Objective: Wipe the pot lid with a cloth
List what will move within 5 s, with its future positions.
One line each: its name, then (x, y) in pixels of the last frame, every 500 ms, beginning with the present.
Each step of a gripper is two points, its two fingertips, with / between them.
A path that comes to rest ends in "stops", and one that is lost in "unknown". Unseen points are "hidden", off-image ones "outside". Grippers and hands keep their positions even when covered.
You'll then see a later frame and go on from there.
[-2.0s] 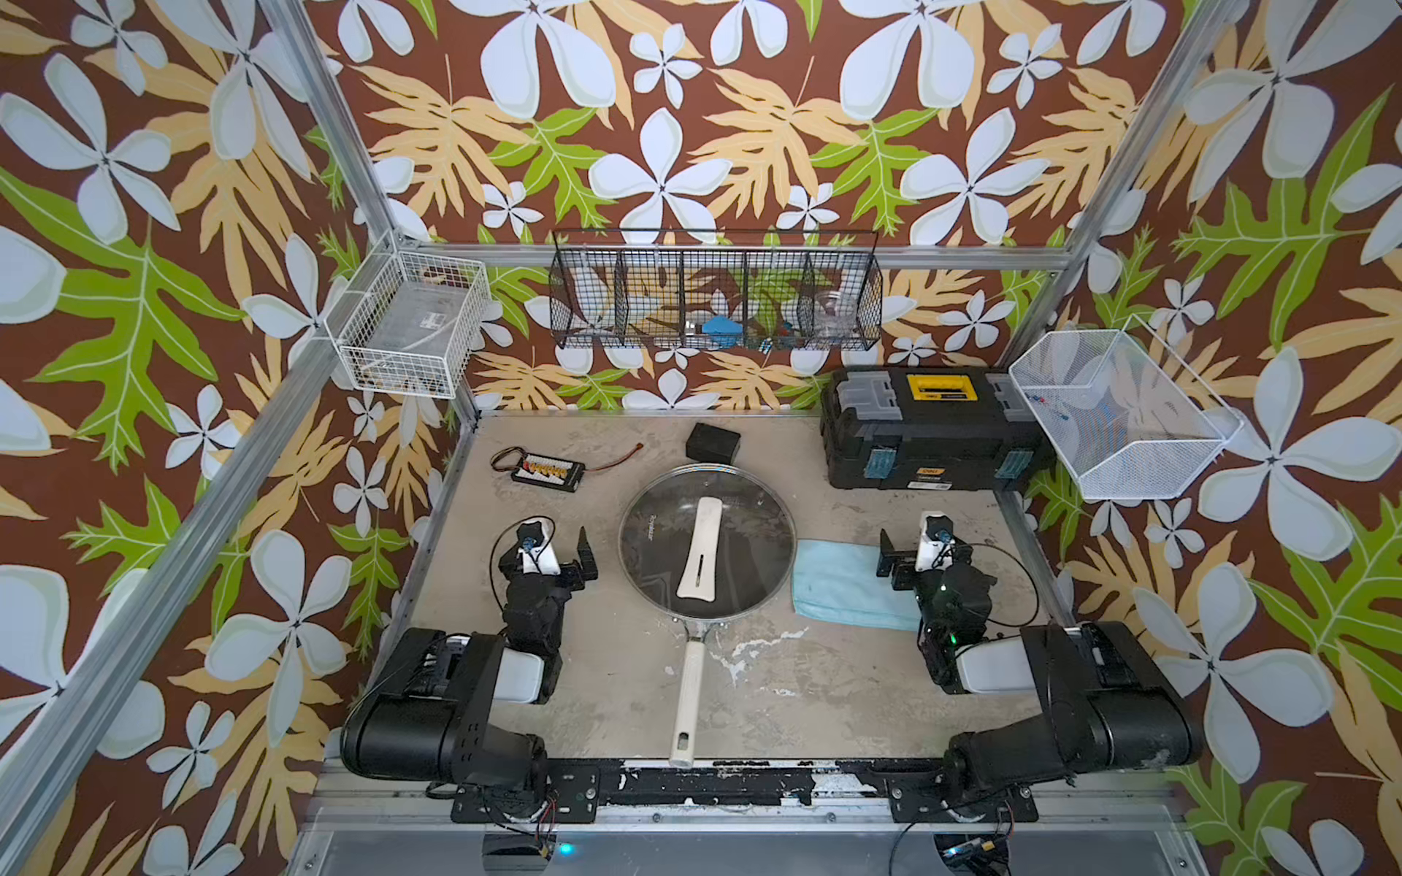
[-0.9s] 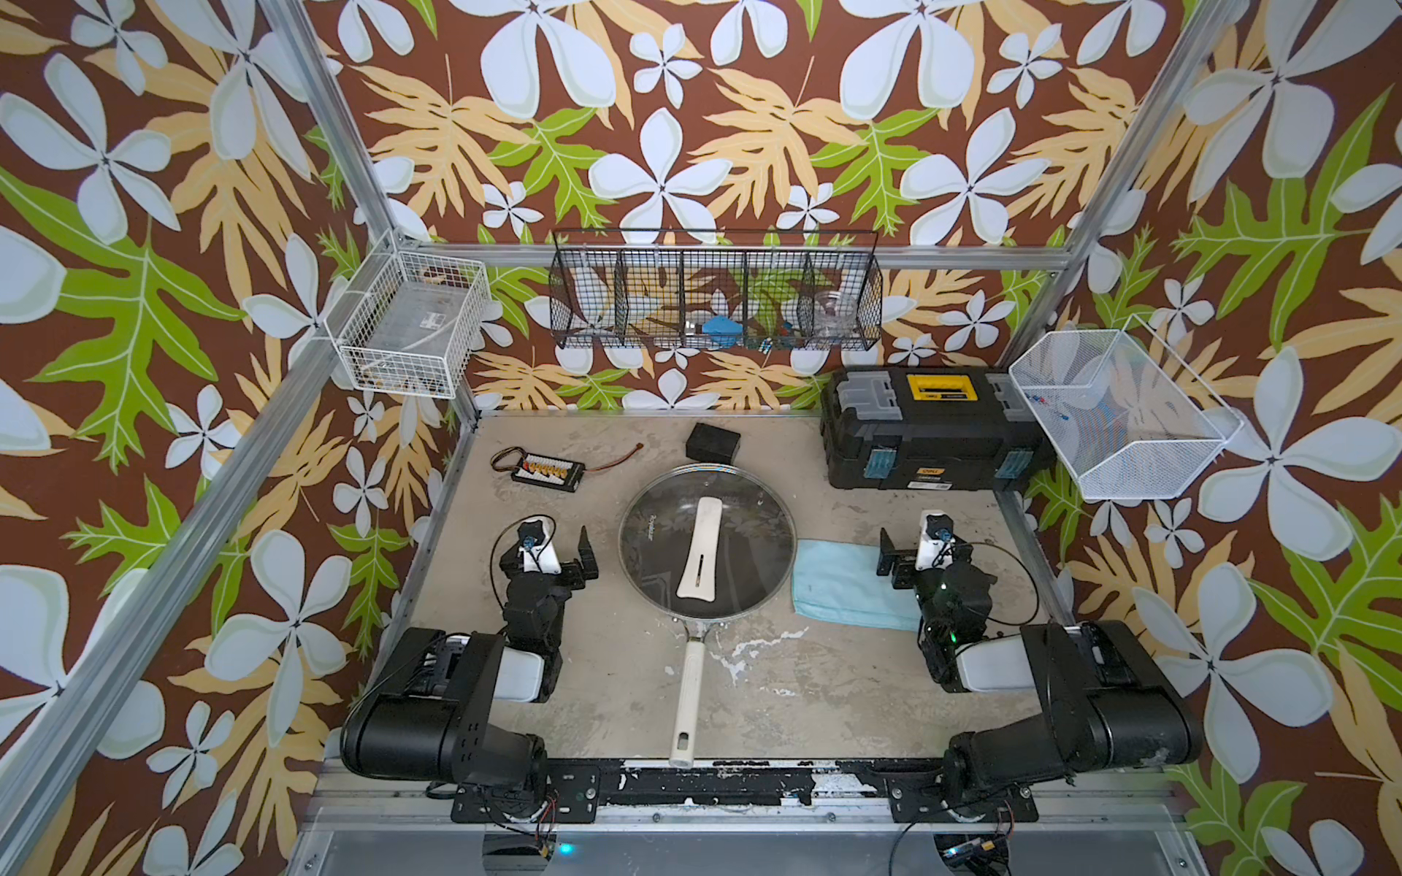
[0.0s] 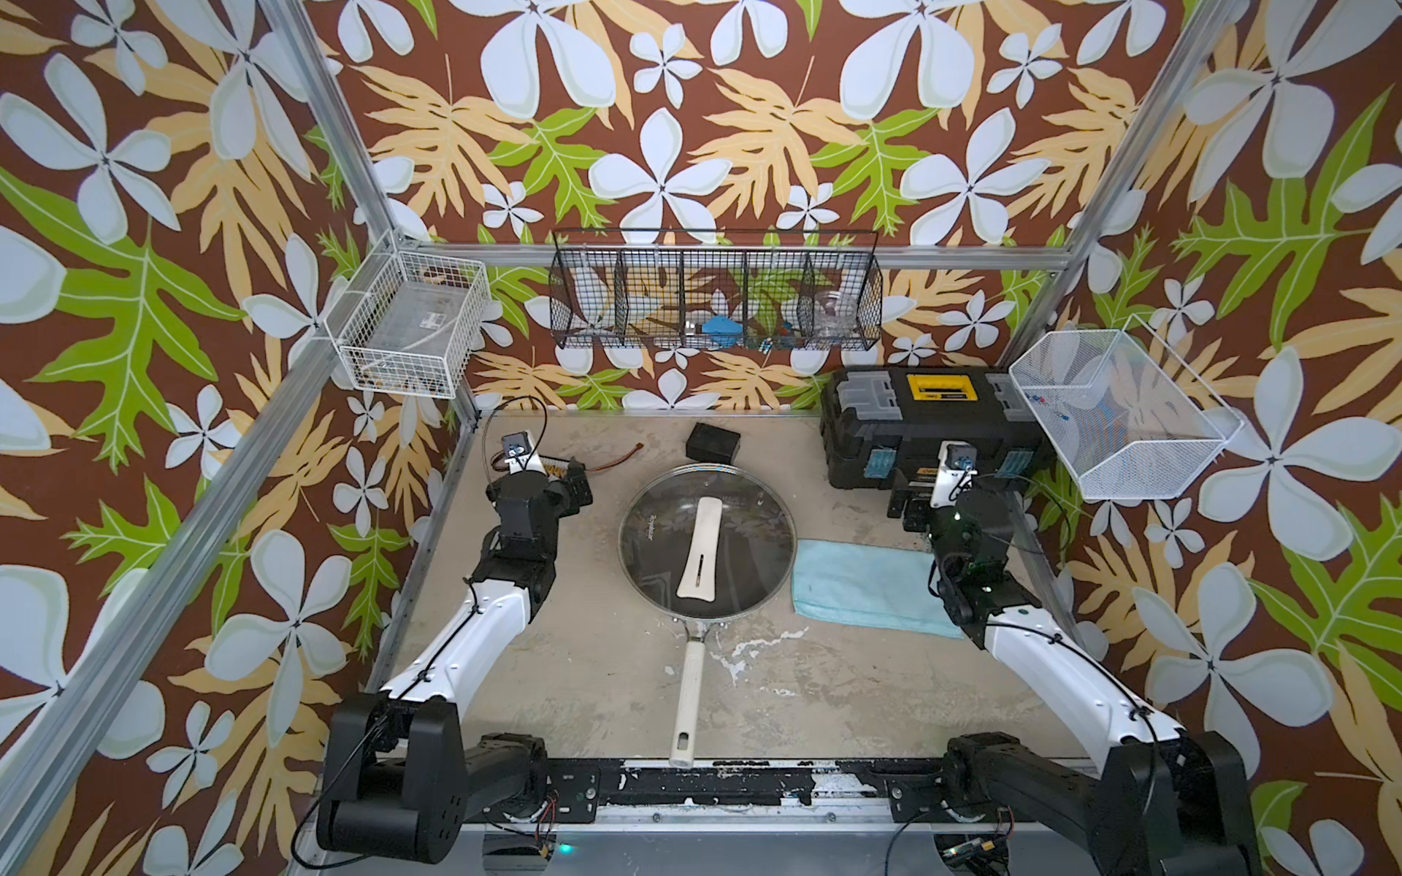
light blue cloth: (878, 587) (878, 587) (878, 587) (878, 586) (872, 577) (872, 578) (878, 586) (878, 589) (876, 583) (874, 571) (874, 551)
robot's left gripper: (516, 475)/(574, 463) (591, 470)/(648, 462) (642, 496)/(698, 493) (670, 506)/(722, 506) (681, 521)/(731, 527) (680, 530)/(721, 538) (690, 534)/(721, 541) (694, 536)/(718, 542) (695, 536)/(718, 542) (698, 528)/(722, 532) (694, 504)/(720, 508)
robot's right gripper: (899, 472)/(961, 475) (874, 501)/(933, 505) (853, 554)/(907, 557) (845, 577)/(897, 580) (856, 573)/(875, 574) (865, 569)/(868, 569) (870, 577)/(872, 577) (872, 578)/(874, 578) (875, 566)/(878, 566) (876, 557)/(879, 557) (878, 542)/(881, 542)

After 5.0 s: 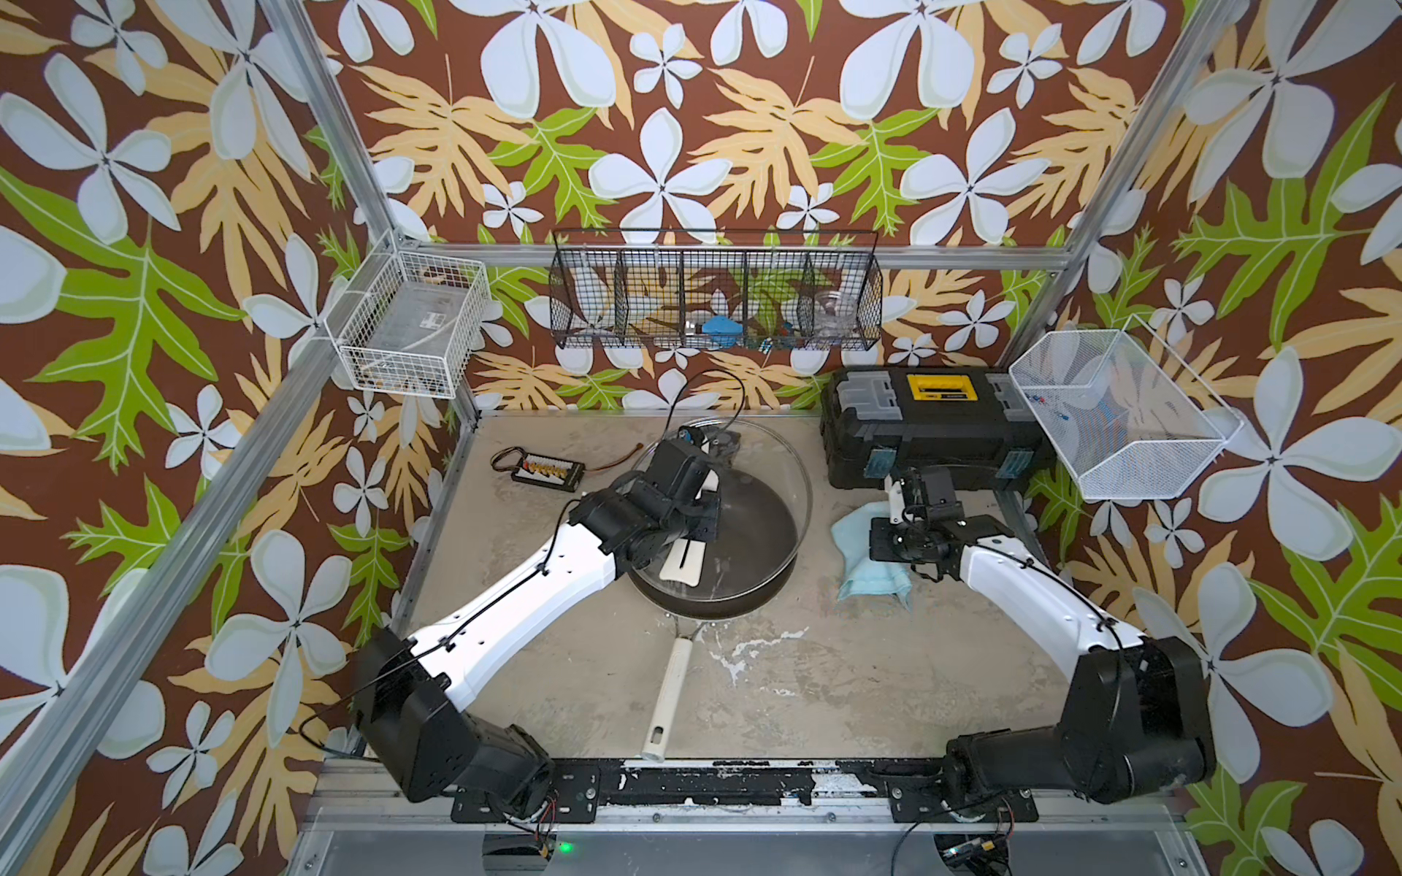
glass pot lid with cream handle: (714, 512) (719, 510) (738, 495) (762, 487) (761, 474) (765, 477) (768, 477) (773, 480) (780, 466) (784, 453) (786, 449)
light blue cloth: (874, 550) (874, 534) (839, 497) (814, 479) (798, 469) (784, 467) (782, 450) (780, 434) (775, 416) (765, 401) (754, 429)
robot's left gripper: (693, 505)/(719, 509) (693, 508)/(717, 512) (702, 494)/(723, 501) (720, 487)/(736, 498) (720, 477)/(734, 488) (721, 477)/(734, 488) (726, 479)/(738, 490) (732, 481)/(743, 493) (739, 470)/(750, 481) (743, 458)/(753, 469) (742, 453)/(753, 465)
robot's right gripper: (878, 540)/(881, 540) (880, 523)/(882, 523) (853, 491)/(854, 490) (826, 473)/(827, 472) (818, 462)/(817, 461) (803, 457)/(802, 456) (800, 437)/(799, 437) (791, 414)/(790, 414) (781, 390)/(780, 390) (764, 381)/(763, 381) (748, 407)/(747, 407)

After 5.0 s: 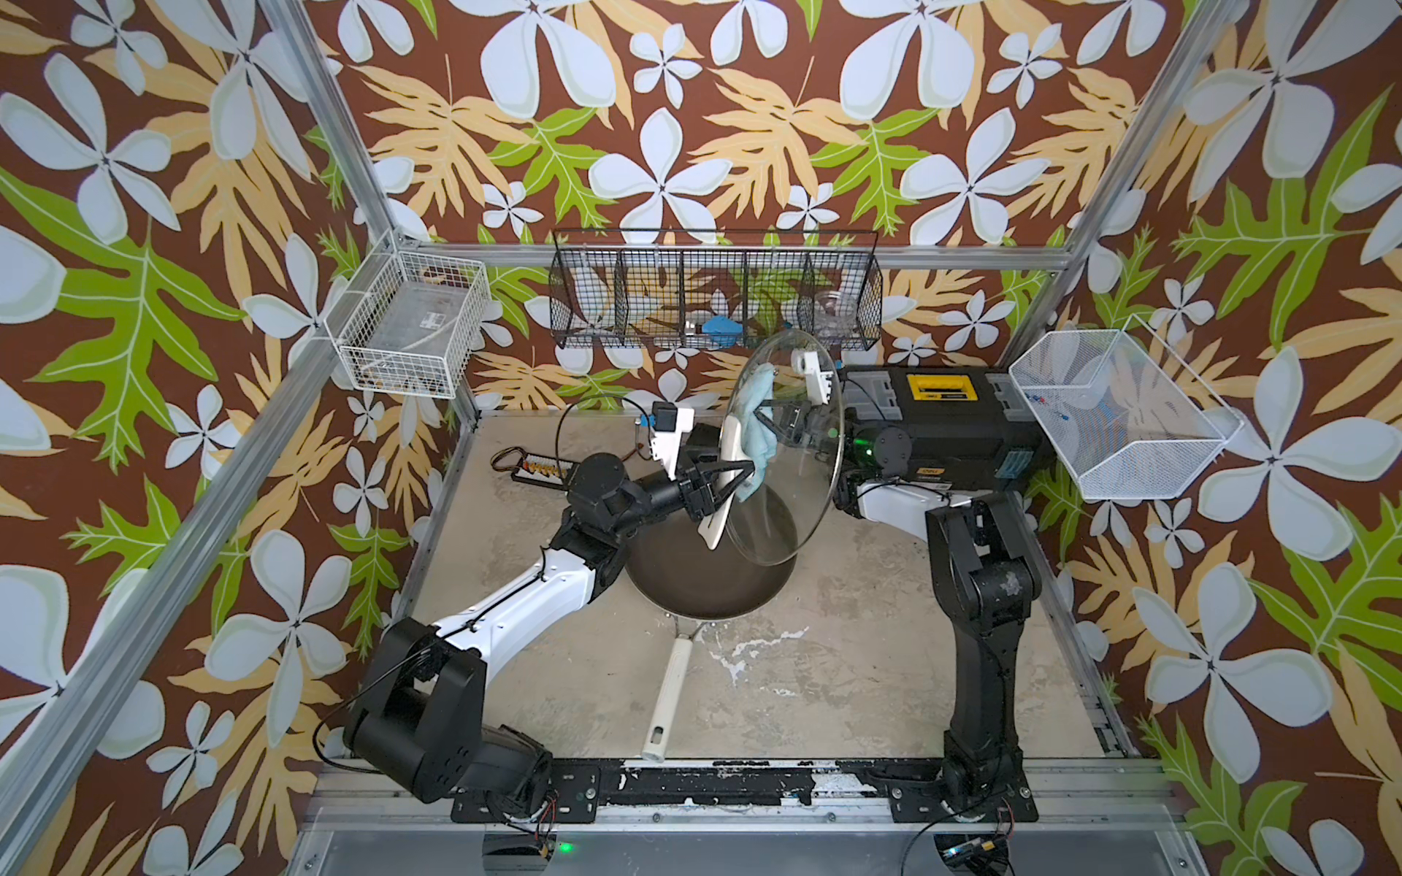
light blue cloth: (754, 429) (756, 466) (764, 483) (772, 499) (794, 489) (791, 444) (778, 407) (769, 394) (751, 394) (751, 423) (754, 464)
robot's right gripper: (748, 407)/(747, 407) (746, 443)/(745, 443) (753, 482)/(752, 482) (772, 494)/(771, 494) (806, 486)/(805, 486) (804, 432)/(803, 432) (785, 395)/(783, 395) (773, 378)/(771, 378) (748, 385)/(747, 385) (741, 418)/(740, 419) (746, 455)/(744, 456)

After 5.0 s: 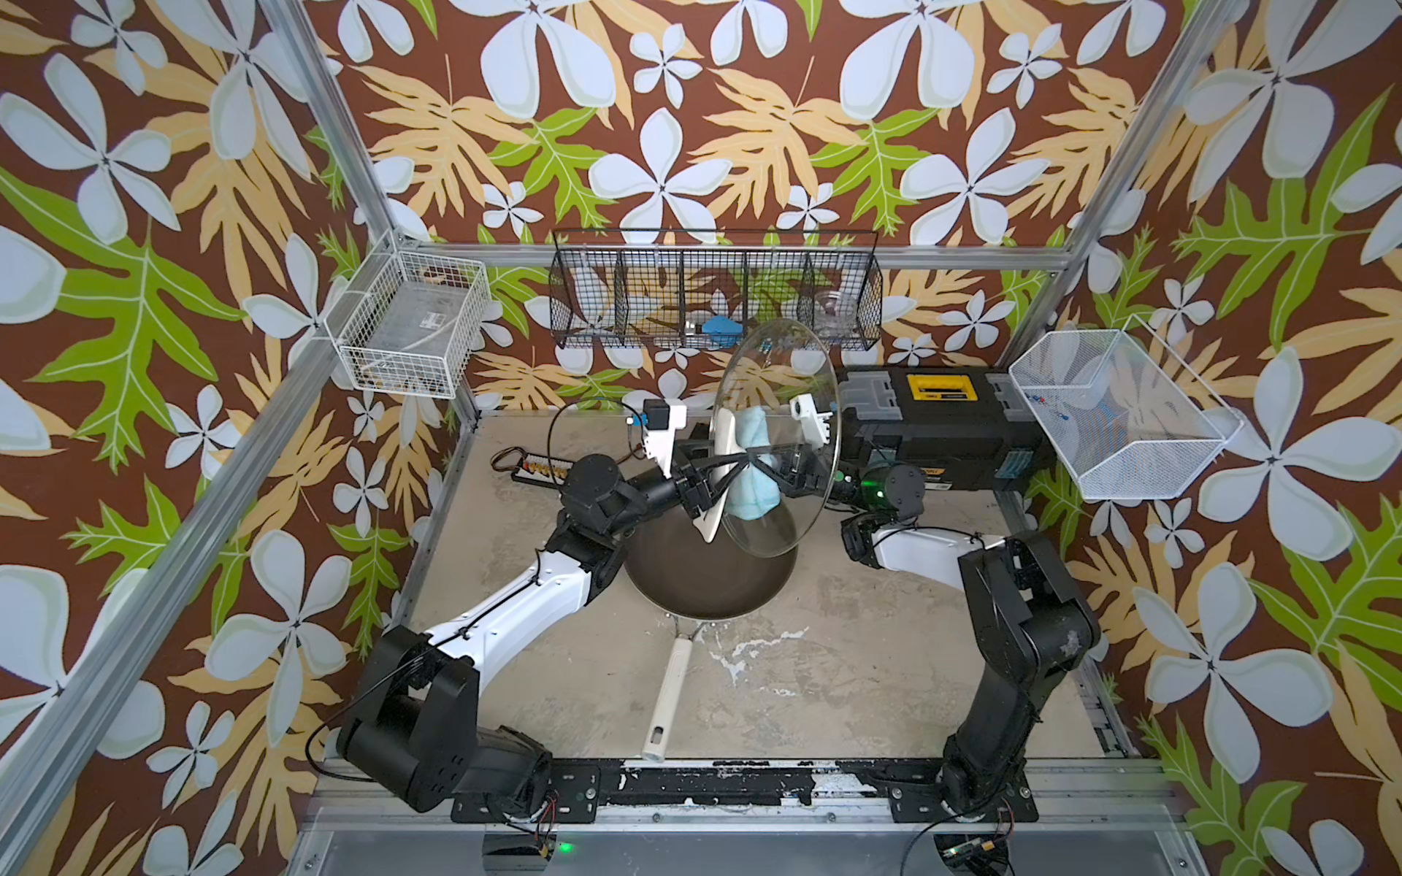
glass pot lid with cream handle: (775, 438) (775, 434) (769, 440) (774, 449) (773, 447) (749, 447) (713, 451) (704, 453) (710, 468) (726, 487) (730, 481)
light blue cloth: (754, 464) (765, 484) (786, 466) (776, 450) (764, 468) (777, 492) (796, 491) (826, 485) (822, 491) (789, 509) (753, 532)
robot's left gripper: (733, 443)/(746, 455) (731, 439)/(744, 451) (727, 448)/(740, 459) (731, 456)/(744, 466) (734, 454)/(747, 465) (708, 453)/(727, 461) (679, 453)/(702, 461) (675, 452)/(698, 459) (684, 460)/(707, 468) (700, 480)/(722, 489) (704, 472)/(726, 480)
robot's right gripper: (746, 455)/(744, 455) (764, 478)/(763, 479) (794, 458)/(792, 458) (784, 433)/(782, 434) (762, 457)/(761, 458) (782, 483)/(781, 483) (791, 472)/(791, 472) (822, 483)/(823, 483) (825, 484)/(826, 482) (778, 509)/(780, 507) (738, 541)/(739, 539)

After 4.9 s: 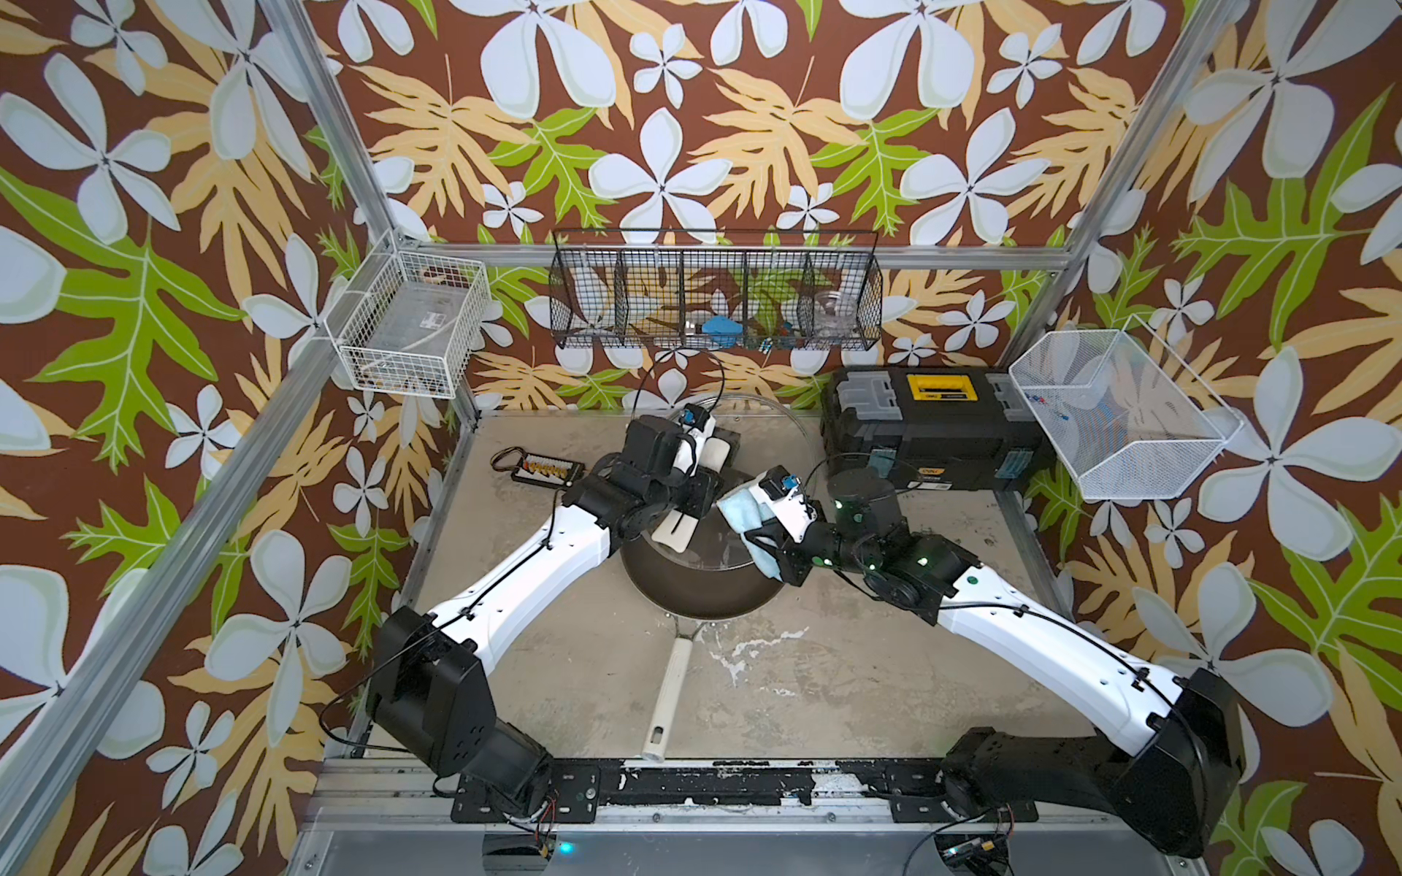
glass pot lid with cream handle: (729, 482) (732, 477) (732, 477) (731, 479) (730, 483) (733, 487) (736, 485) (736, 484) (734, 495) (734, 510) (733, 518)
light blue cloth: (758, 528) (734, 550) (748, 548) (763, 542) (775, 535) (772, 538) (757, 547) (757, 548) (782, 541) (797, 537) (796, 516)
robot's left gripper: (702, 474)/(724, 483) (708, 469)/(730, 477) (709, 467)/(731, 476) (708, 470)/(730, 479) (706, 481)/(727, 493) (712, 484)/(732, 498) (714, 478)/(734, 491) (719, 472)/(740, 485) (716, 482)/(735, 497) (721, 495)/(735, 515) (722, 497)/(735, 519)
robot's right gripper: (746, 534)/(748, 532) (724, 560)/(725, 558) (732, 553)/(733, 551) (742, 535)/(744, 534) (769, 511)/(771, 510) (753, 523)/(755, 522) (738, 557)/(740, 556) (741, 563)/(742, 561) (763, 543)/(765, 541) (771, 533)/(772, 531) (770, 518)/(772, 517)

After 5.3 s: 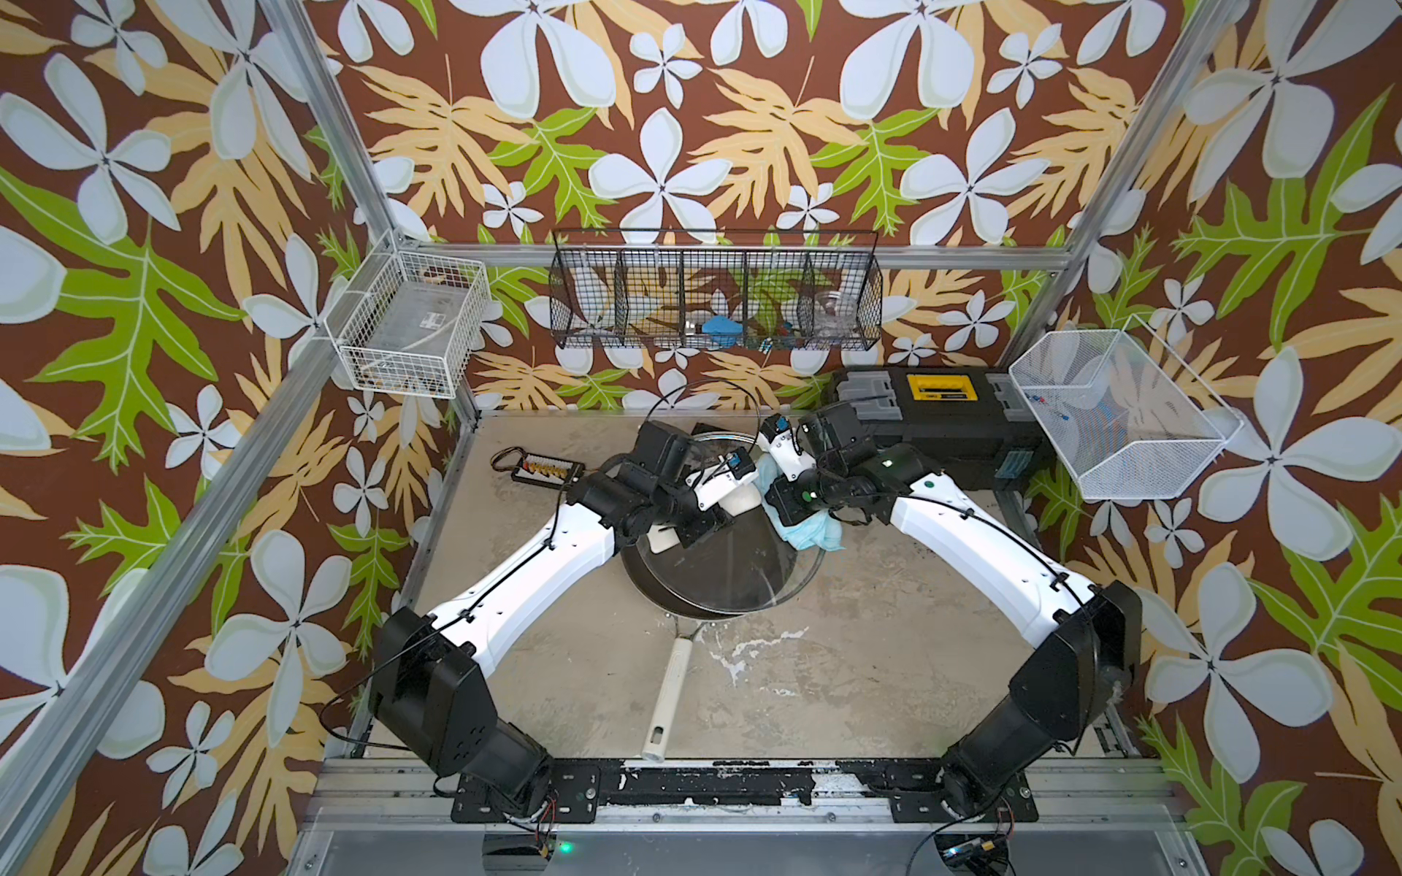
glass pot lid with cream handle: (732, 523) (736, 529) (740, 522) (737, 509) (736, 516) (742, 537) stops
light blue cloth: (795, 502) (790, 480) (799, 489) (809, 511) (805, 505) (793, 482) (767, 472) (735, 467) (749, 470) (769, 474) (795, 477)
robot's left gripper: (724, 500)/(736, 523) (729, 508)/(740, 531) (729, 499)/(741, 521) (727, 484)/(742, 506) (726, 488)/(740, 510) (734, 517)/(741, 543) stops
robot's right gripper: (767, 499)/(769, 498) (752, 468)/(754, 467) (765, 487)/(767, 486) (785, 520)/(787, 519) (779, 501)/(781, 500) (762, 478)/(764, 476) (741, 482)/(743, 480) (692, 492)/(693, 490) (689, 497)/(690, 496) (755, 484)/(757, 482) (745, 483)/(747, 481)

